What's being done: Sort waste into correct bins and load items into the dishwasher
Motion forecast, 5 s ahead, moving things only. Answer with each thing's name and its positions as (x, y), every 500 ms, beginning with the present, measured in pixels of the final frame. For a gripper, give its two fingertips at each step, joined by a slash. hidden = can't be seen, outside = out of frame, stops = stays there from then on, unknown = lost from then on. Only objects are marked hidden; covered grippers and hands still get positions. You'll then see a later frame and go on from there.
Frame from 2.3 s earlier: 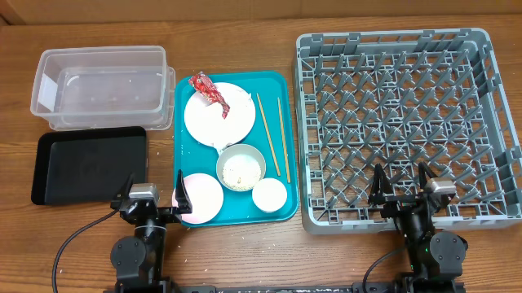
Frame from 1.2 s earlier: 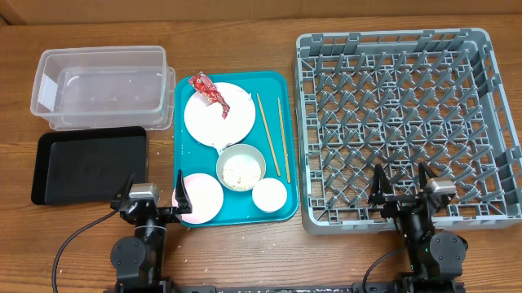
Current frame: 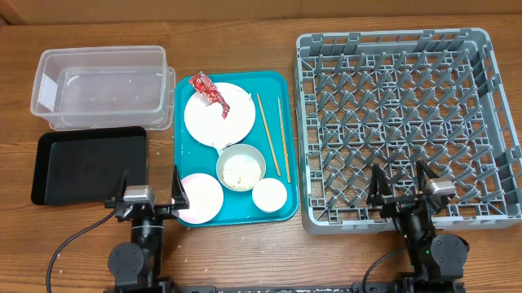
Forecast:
red wrapper: (210, 93) (210, 93) (210, 93) (210, 93) (210, 93) hidden hidden hidden (31, 68) (65, 92) (81, 101)
white paper napkin: (223, 120) (223, 120) (223, 120) (223, 120) (223, 120) (221, 118) (213, 108) (177, 98) (123, 88) (125, 96) (128, 97)
robot's left gripper: (129, 169)/(174, 166) (121, 149)/(172, 151) (134, 88)/(181, 93) (191, 79)/(228, 85) (210, 97)/(243, 108) (215, 108)/(235, 115) (223, 107)/(223, 107) (180, 48)/(181, 48) (95, 65)/(95, 65) (102, 87)/(121, 65) (98, 68)/(119, 54)
robot's right gripper: (375, 165)/(417, 160) (386, 161)/(432, 153) (383, 134)/(428, 132) (369, 125)/(409, 127) (362, 131)/(400, 133) stops

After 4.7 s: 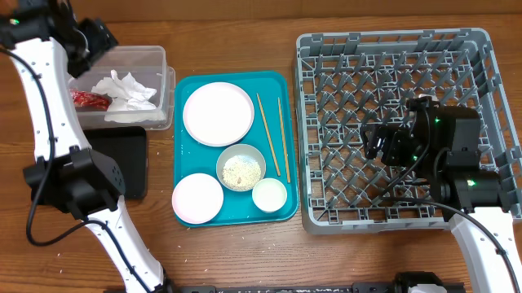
grey bowl: (241, 167) (241, 167) (241, 167) (241, 167) (240, 166) (239, 162) (221, 155) (186, 133) (143, 133) (121, 147) (101, 144)
white rice: (241, 172) (241, 172) (241, 172) (241, 172) (241, 171) (239, 167) (222, 160) (186, 138) (142, 137) (115, 153) (101, 164)
robot's left gripper: (94, 63)/(116, 43) (114, 77)/(135, 64) (199, 126)/(225, 126) (259, 154)/(284, 161) (258, 164)/(271, 166) (262, 167)/(262, 167) (255, 155)/(256, 155) (228, 131)/(228, 131) (157, 119)/(157, 119) (128, 133)/(128, 133) (92, 136)/(92, 136)

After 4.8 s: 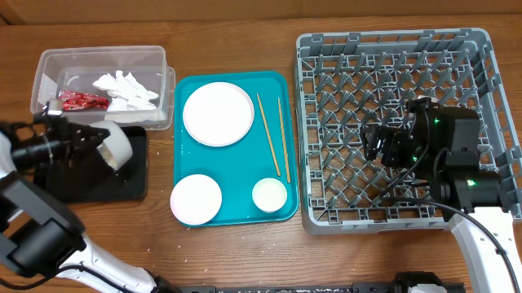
grey bowl: (113, 145) (85, 142) (77, 133) (73, 131) (121, 119) (204, 136) (241, 156) (246, 161) (250, 164) stops
white rice: (107, 155) (92, 179) stops
white cup: (269, 195) (269, 195) (269, 195) (269, 195) (269, 195) (269, 195) (269, 196) (270, 197) (271, 194) (275, 186) (276, 130)
robot's left gripper: (108, 133)/(108, 133) (75, 135)/(75, 135) (65, 127)/(65, 127) (61, 125)/(60, 125) (106, 115)/(106, 115) (232, 137)/(232, 137) (256, 170)/(268, 174) (255, 163)/(271, 173) (261, 189)/(264, 191) (261, 177)/(261, 177) (254, 108)/(255, 108)
robot's right gripper: (361, 133)/(399, 135) (361, 133)/(399, 135) (361, 133)/(399, 135) (361, 133)/(399, 135) (362, 132)/(399, 134) (358, 134)/(395, 137) (357, 134)/(393, 138) (357, 134)/(393, 138) (357, 134)/(393, 138) (350, 131)/(384, 133) (303, 106)/(319, 93)

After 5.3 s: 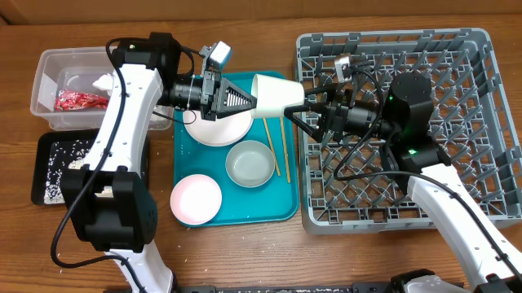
white cup: (277, 97) (278, 100) (278, 103) (283, 101) (314, 101) (333, 144) (348, 183) (352, 199) stops
robot's left gripper: (258, 102)/(258, 102) (259, 109)/(259, 109) (261, 110)/(261, 110) (260, 116)/(262, 111) (230, 104)/(237, 101) (209, 107)/(221, 104) (196, 111)/(210, 109) (194, 112)/(209, 110) (193, 112)/(209, 110) (186, 106)/(203, 104) (199, 111)/(216, 112)
robot's right gripper: (286, 112)/(296, 95) (286, 109)/(294, 91) (278, 116)/(284, 97) (279, 113)/(283, 99) (310, 103)/(321, 105) (330, 148)/(354, 153) (347, 180)/(374, 190) (345, 188)/(375, 198) (331, 164)/(367, 175) (300, 128)/(333, 134) (283, 131)/(313, 134)

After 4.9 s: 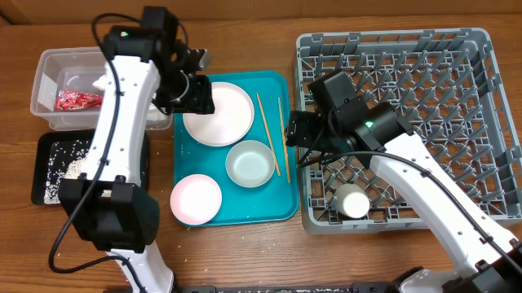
grey bowl: (250, 164) (250, 164) (250, 164) (242, 164) hidden hidden (362, 26) (341, 52) (325, 78) hidden (317, 85)
robot's left gripper: (198, 111)/(214, 111) (189, 101)/(207, 100) (114, 81)/(146, 69) (101, 84)/(142, 67) stops
robot's right gripper: (286, 132)/(317, 137) (254, 148)/(280, 147) (259, 161)/(276, 161) (267, 163)/(269, 163) (271, 132)/(272, 132) (355, 47)/(355, 47) (368, 41)/(368, 40) (347, 58)/(347, 58) (306, 80)/(330, 67) (243, 109)/(273, 97) (212, 187)/(233, 178)

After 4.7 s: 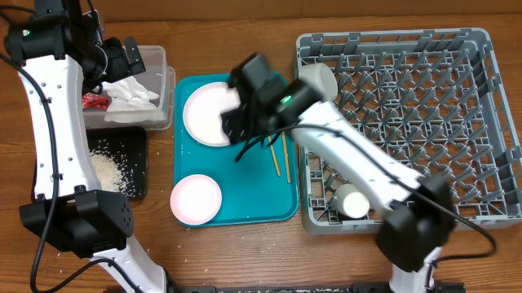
small pink bowl: (196, 199) (198, 196) (202, 191) (263, 133) (343, 84) (364, 90) (355, 105) (340, 122) (328, 132) (325, 135) (325, 136)
robot's right gripper: (225, 133)/(251, 123) (216, 183)/(228, 178) (225, 184)/(225, 184) (278, 128)/(278, 128) (389, 88)/(389, 88) (377, 100)/(377, 100) (369, 107)/(369, 107) (346, 121)/(350, 118) (316, 139)/(341, 125) (245, 96)/(281, 91) (239, 120)/(258, 121)

